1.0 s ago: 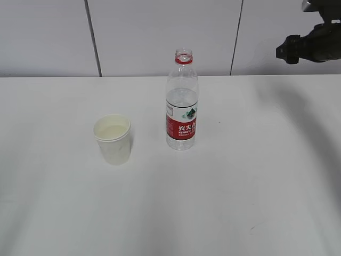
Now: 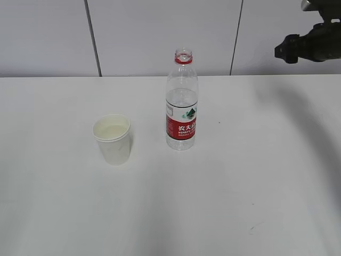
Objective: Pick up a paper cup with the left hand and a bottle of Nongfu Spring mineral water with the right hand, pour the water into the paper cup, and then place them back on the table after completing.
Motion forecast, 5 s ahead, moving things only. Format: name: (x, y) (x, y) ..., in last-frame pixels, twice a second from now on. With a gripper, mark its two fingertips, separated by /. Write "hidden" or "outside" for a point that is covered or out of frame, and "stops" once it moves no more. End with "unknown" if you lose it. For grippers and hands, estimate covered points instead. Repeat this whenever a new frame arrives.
robot's right gripper: (277, 54)/(300, 50) (294, 42)/(322, 37) (310, 74)/(340, 69) outside outside outside stops

